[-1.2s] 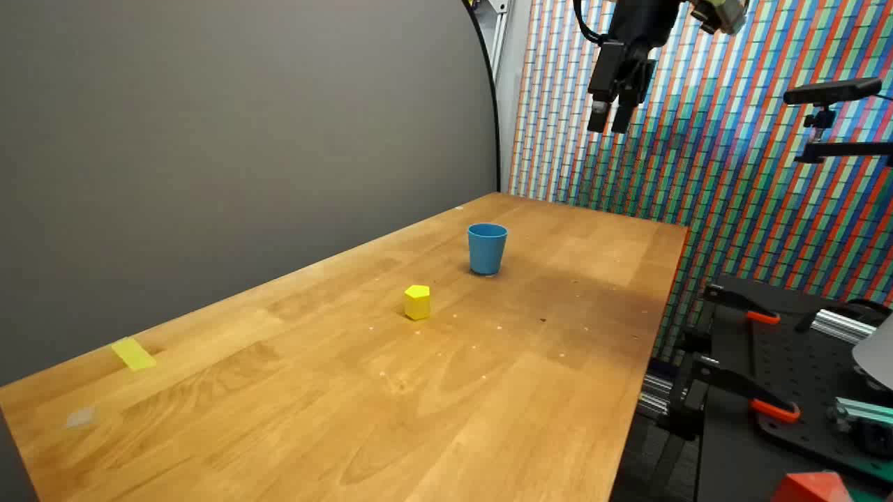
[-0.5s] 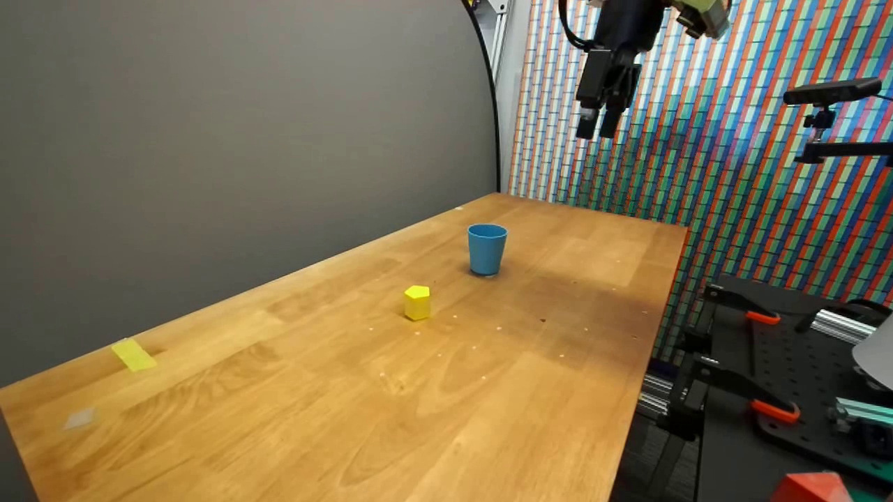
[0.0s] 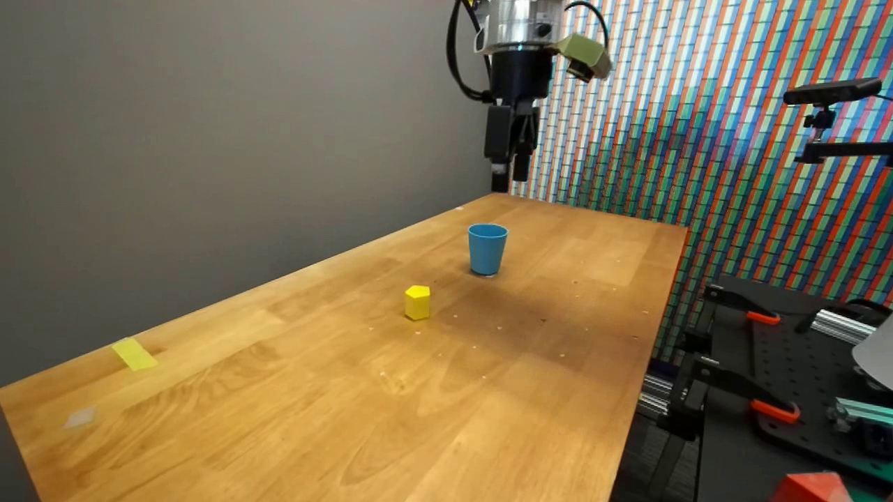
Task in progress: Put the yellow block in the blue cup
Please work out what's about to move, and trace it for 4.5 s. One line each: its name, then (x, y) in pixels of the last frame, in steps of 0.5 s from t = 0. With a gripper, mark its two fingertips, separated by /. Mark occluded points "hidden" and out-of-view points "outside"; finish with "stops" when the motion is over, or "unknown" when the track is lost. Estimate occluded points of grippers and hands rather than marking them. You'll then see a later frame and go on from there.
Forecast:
yellow block: (417, 303) (417, 303) (417, 303) (431, 272) (444, 241) (461, 227) (481, 224) (497, 222) hidden hidden
gripper: (519, 180)/(501, 191) (454, 235)/(434, 251) (434, 274)/(415, 292) (425, 293)/(411, 308) (441, 269)/(430, 277) (480, 190)/(464, 195) (509, 204)/(491, 211) (504, 222)/(487, 229) (496, 218)/(468, 227) (497, 167)/(461, 174)

